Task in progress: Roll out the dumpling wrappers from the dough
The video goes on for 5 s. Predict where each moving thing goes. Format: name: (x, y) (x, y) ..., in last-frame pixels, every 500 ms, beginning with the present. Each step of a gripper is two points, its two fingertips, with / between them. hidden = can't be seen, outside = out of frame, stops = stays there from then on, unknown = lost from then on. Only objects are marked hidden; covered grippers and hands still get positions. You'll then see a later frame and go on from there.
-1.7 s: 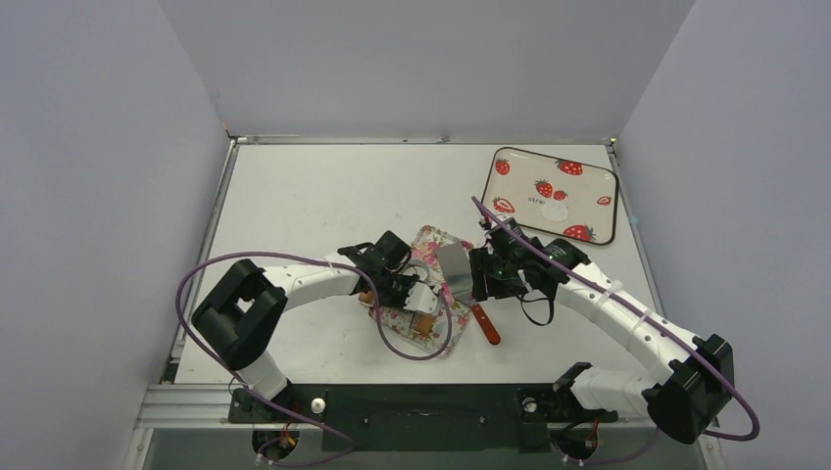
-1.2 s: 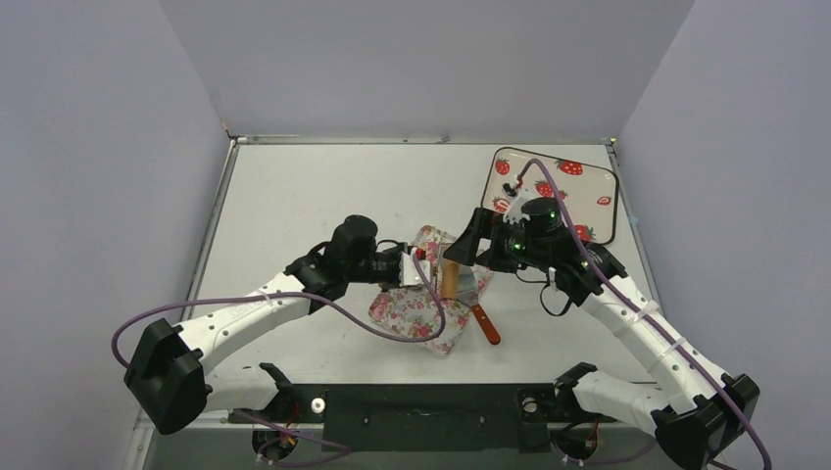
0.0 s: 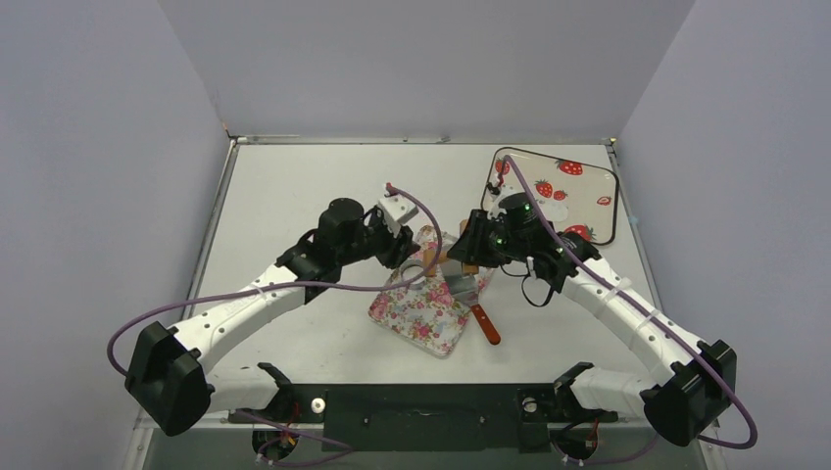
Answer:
wooden double-ended roller: (452, 252) (449, 249) (449, 248) (447, 245) (445, 243) (442, 240) (440, 237) (447, 237) (449, 273) (437, 310) (419, 308)
left gripper: (408, 264)/(418, 248) (394, 273)/(400, 265) (402, 276)/(409, 270) (402, 273)/(408, 267) (401, 270)/(407, 264) (400, 266)/(405, 261) (399, 263)/(404, 258) (393, 273)/(399, 269) (390, 283)/(400, 278) (391, 278)/(403, 269) (394, 270)/(406, 262)
right gripper: (448, 254)/(462, 262) (444, 254)/(458, 264) (445, 254)/(460, 264) (442, 254)/(456, 263) (438, 253)/(451, 262) (434, 253)/(447, 262) (430, 252)/(443, 261) (440, 251)/(453, 261) (446, 282)/(460, 289) (444, 312)/(459, 315) (447, 311)/(474, 308)

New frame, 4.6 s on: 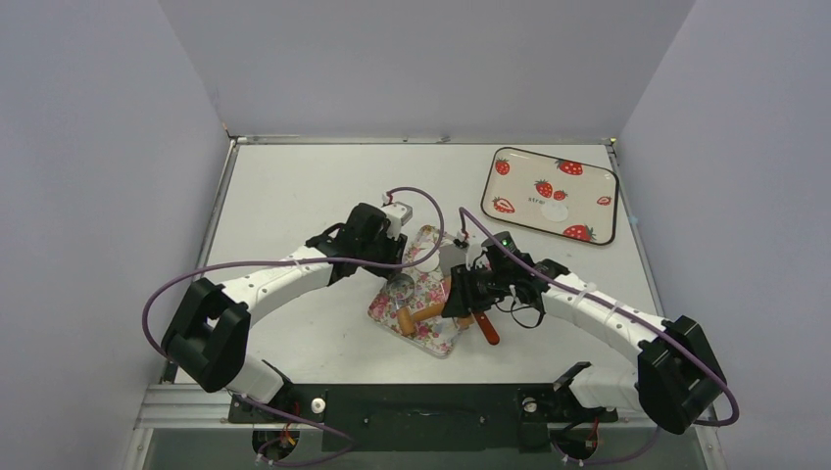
wooden double-ended roller: (435, 312) (417, 308) (420, 309) stops
metal spatula with wooden handle: (469, 292) (471, 285) (472, 282) (473, 282) (473, 279) (473, 268) (463, 270) (459, 284) (466, 282) stops
round white dough wrapper: (426, 260) (420, 256) (419, 256) (419, 256) (422, 253) (432, 240) (428, 243) (424, 258) (437, 264) (438, 260) (433, 255)
left gripper: (391, 277)/(403, 267) (394, 269)/(406, 261) (394, 260)/(404, 253) (391, 258)/(401, 251) (388, 257)/(398, 249) (387, 253)/(397, 245) (393, 247)/(405, 239) (397, 247)/(408, 239) (398, 249)/(410, 241) (397, 253)/(409, 245) (395, 257)/(408, 251)
right gripper: (444, 313)/(460, 316) (448, 310)/(477, 307) (475, 283)/(502, 278) (485, 309)/(514, 293) (489, 310)/(503, 295) (484, 301)/(498, 291) (474, 303)/(490, 292) (474, 314)/(488, 301) (483, 312)/(495, 300) stops

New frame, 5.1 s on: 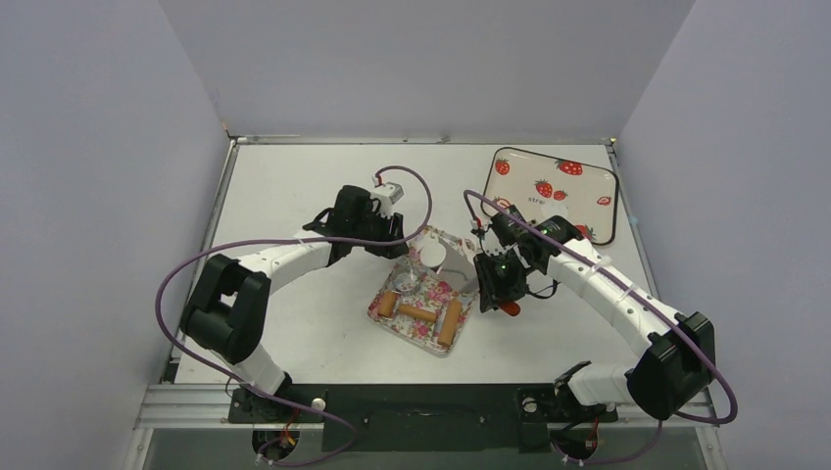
metal spatula with wooden handle: (467, 279) (474, 290) (475, 294) (473, 296) (469, 297) (467, 300) (466, 302) (465, 304) (468, 308) stops
metal ring cutter: (406, 280) (406, 280) (406, 276) (407, 266) (410, 246) (409, 248) (408, 250) (406, 252) (400, 251) (394, 250) (391, 259)
round white dough wrapper: (432, 254) (438, 265) (437, 268) (434, 271) (429, 274) (423, 277) (418, 279) stops
left gripper: (395, 258)/(408, 252) (391, 280)/(402, 273) (392, 276)/(400, 270) (393, 265)/(400, 261) (396, 246)/(404, 242) (395, 248)/(402, 243) (393, 250)/(401, 245) (391, 252)/(399, 246) (384, 251)/(392, 245) (377, 250)/(385, 244) (374, 258)/(381, 252)
right gripper: (487, 309)/(500, 296) (492, 322)/(504, 308) (492, 324)/(504, 310) (491, 326)/(503, 312) (488, 327)/(500, 313) (486, 329)/(498, 314) (485, 330)/(495, 316) (484, 332)/(494, 318) (489, 337)/(499, 323) (494, 343)/(503, 329) (496, 345)/(505, 331)

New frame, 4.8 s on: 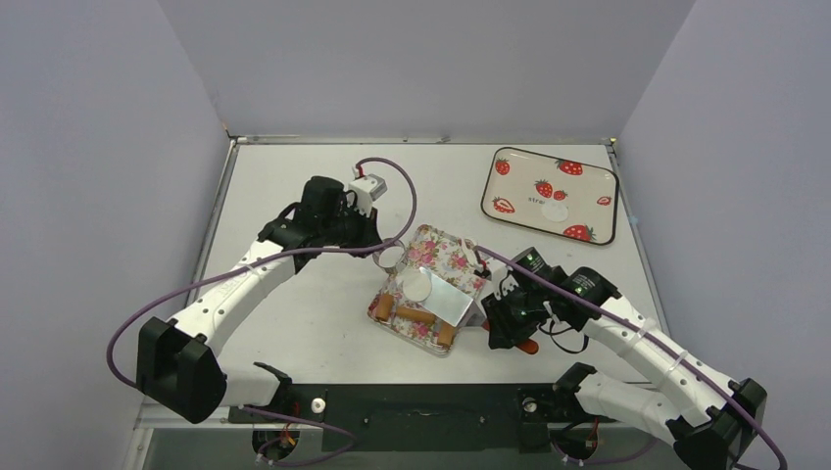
metal ring cutter: (390, 254) (393, 267) (377, 266) (385, 272) (387, 273) (387, 273) (387, 273) (387, 273) (387, 273) (391, 271) (400, 268)
left gripper: (373, 254)/(380, 248) (376, 266)/(383, 261) (360, 267)/(366, 262) (369, 272)/(375, 267) (380, 274)/(392, 266) (386, 273)/(398, 266) (392, 271)/(402, 266) (393, 278)/(403, 274) (394, 277)/(402, 273) (395, 271)/(401, 267) (396, 266)/(402, 262)

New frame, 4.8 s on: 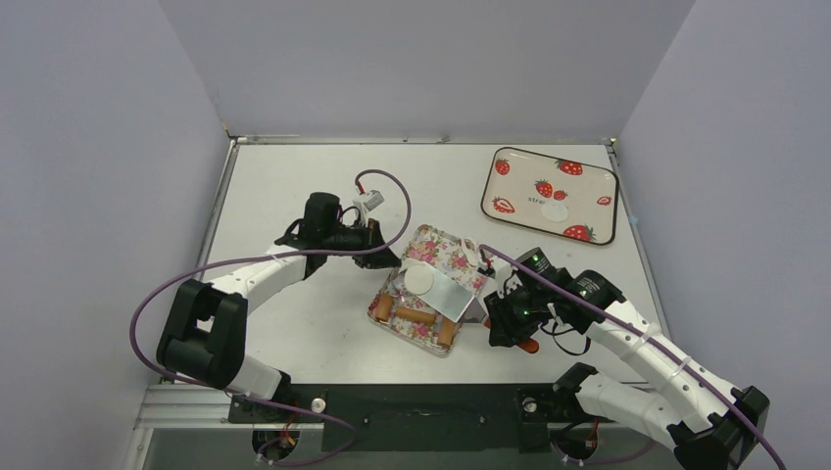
metal spatula with wooden handle: (471, 312) (471, 310) (471, 309) (469, 308) (466, 305) (460, 303) (457, 300) (456, 302) (466, 288) (476, 274) (487, 278)
round white dough wrapper: (418, 279) (416, 276) (415, 275) (419, 277) (424, 277) (420, 278) (414, 275) (414, 276) (422, 263) (430, 249) (434, 244)
left gripper: (395, 266)/(401, 262) (398, 266)/(405, 262) (400, 265)/(406, 260) (401, 264)/(408, 259) (405, 267)/(413, 262) (406, 265)/(414, 259) (405, 264)/(413, 258) (405, 263)/(413, 258) (400, 257)/(409, 252) (395, 251)/(405, 245) (391, 242)/(402, 237)
right gripper: (496, 344)/(505, 330) (496, 344)/(506, 330) (496, 344)/(506, 330) (495, 343)/(504, 328) (492, 338)/(501, 324) (485, 335)/(494, 320) (480, 333)/(490, 318) (478, 333)/(488, 319) (484, 322)/(497, 310) (491, 311)/(506, 301) (499, 313)/(514, 303)

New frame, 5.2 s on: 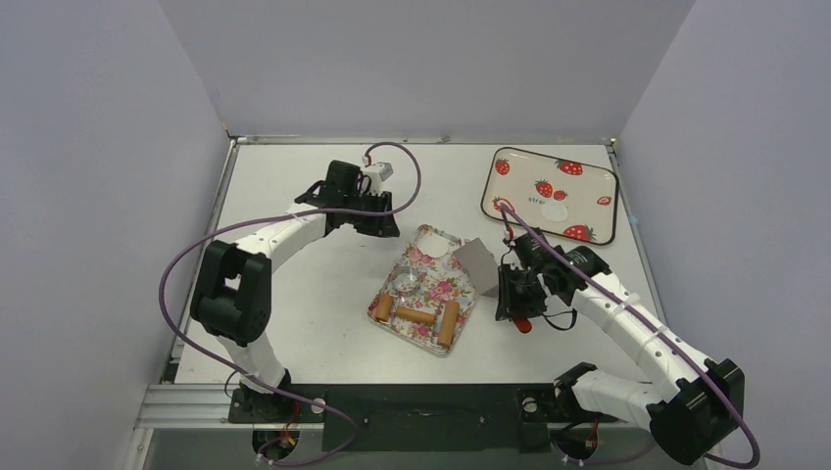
metal spatula with wooden handle: (492, 284) (478, 289) (472, 287) (466, 292) (449, 292) (451, 284) (455, 279) (456, 282) (459, 285) (465, 279) (458, 285)
metal ring cutter: (406, 280) (406, 280) (406, 280) (404, 280) (390, 256) (388, 250) (388, 247) (388, 247) (391, 247) stops
round white dough wrapper: (434, 244) (434, 244) (434, 244) (434, 244) (435, 244) (438, 242) (442, 240) (442, 243) (443, 244) (448, 236) (426, 248)
left gripper: (390, 238)/(400, 234) (380, 241)/(393, 235) (390, 270)/(402, 264) (388, 275)/(396, 270) (376, 250)/(383, 246) (372, 245)/(380, 240) (372, 242)/(380, 238) (373, 241)/(380, 238) (375, 242)/(383, 238) stops
right gripper: (503, 317)/(518, 308) (490, 322)/(505, 310) (482, 319)/(497, 306) (474, 322)/(488, 308) (461, 318)/(474, 305) (461, 311)/(476, 300) (465, 306)/(480, 296) (466, 311)/(481, 300) stops

